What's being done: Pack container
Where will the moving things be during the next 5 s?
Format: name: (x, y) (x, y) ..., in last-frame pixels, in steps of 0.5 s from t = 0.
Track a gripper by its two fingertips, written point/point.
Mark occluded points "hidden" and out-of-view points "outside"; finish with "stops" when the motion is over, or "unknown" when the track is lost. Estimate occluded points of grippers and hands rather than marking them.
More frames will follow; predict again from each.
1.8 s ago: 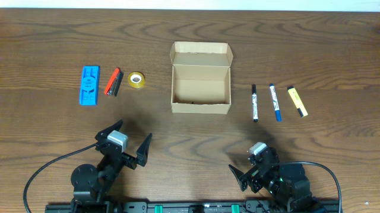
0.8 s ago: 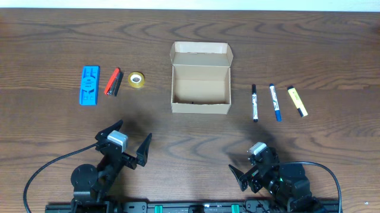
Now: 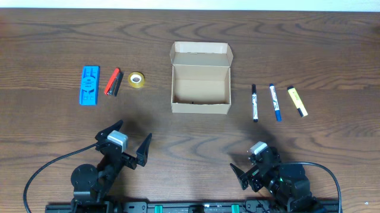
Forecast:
robot's left gripper: (124, 122)/(151, 134) (124, 122)/(151, 134) (125, 122)/(152, 136) (118, 125)/(144, 130) (79, 113)/(111, 105) (68, 76)/(101, 71) (68, 83)/(98, 78) (71, 83)/(99, 79) (76, 79)/(103, 77) (76, 82)/(100, 80) (77, 82)/(101, 80)

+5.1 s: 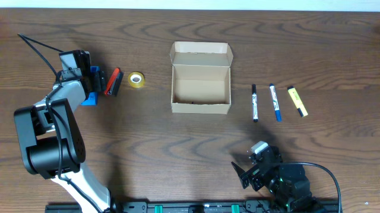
blue rectangular eraser: (90, 85) (89, 86) (88, 86) (109, 49) (174, 68) (196, 82) (199, 87) (199, 91) (198, 95) stops
robot's left gripper: (78, 82)/(101, 80) (83, 83)/(97, 81) (82, 81)/(95, 79) (88, 36)/(104, 37) (176, 57)/(186, 68) (200, 71)/(203, 84) (207, 73)/(208, 87) (206, 80)/(206, 93) (204, 85)/(204, 98) (204, 82)/(206, 100) (183, 42)/(194, 65)

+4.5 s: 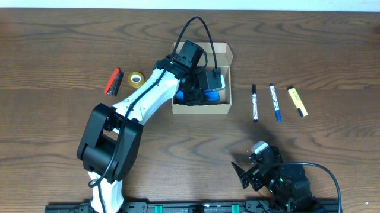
robot's left gripper: (204, 82)/(206, 100) (183, 42)/(194, 65) (88, 34)/(114, 46) (100, 65)/(121, 71) (104, 73)/(127, 80) (105, 78)/(126, 85) (111, 80)/(121, 83) (112, 80)/(118, 81) (114, 27)/(120, 31) (194, 59)/(195, 66) (201, 71)/(200, 78)

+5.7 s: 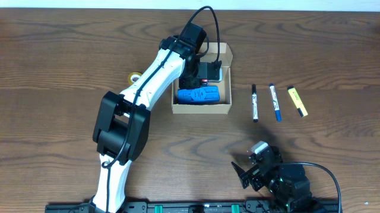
robot's left gripper: (198, 78)/(198, 84) (195, 82)/(195, 87) (194, 80)/(194, 88) (193, 80)/(193, 91) (194, 69)/(195, 82) (184, 48)/(188, 60) (137, 26)/(152, 38) (121, 30)/(139, 40) (94, 49)/(118, 56) (108, 62)/(130, 69) (122, 62)/(145, 70)

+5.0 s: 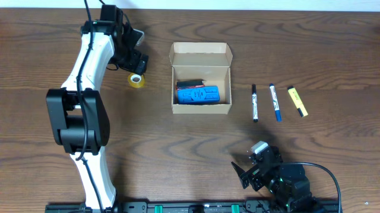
yellow tape roll: (136, 79) (136, 79) (136, 79) (136, 79) (136, 80) (136, 80) (135, 78) (131, 68) hidden hidden hidden
robot's left gripper: (122, 62)/(145, 70) (122, 70)/(144, 79) (125, 71)/(147, 81) (126, 72)/(147, 82) (128, 76)/(146, 83) (131, 78)/(144, 84) (131, 78)/(143, 83) (125, 65)/(138, 70) (130, 40)/(143, 46) (175, 49)/(187, 57) (198, 68)/(208, 77)

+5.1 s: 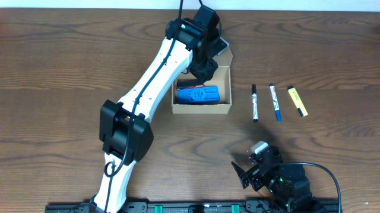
robot's left gripper: (200, 68)/(209, 77) (207, 72)/(216, 82) (213, 77)/(222, 87) (216, 80)/(224, 90) (213, 78)/(224, 92) (209, 79)/(221, 92) (168, 52)/(183, 66) (124, 48)/(141, 57) (123, 57)/(141, 70) (136, 116)/(151, 131) (127, 123)/(152, 150)

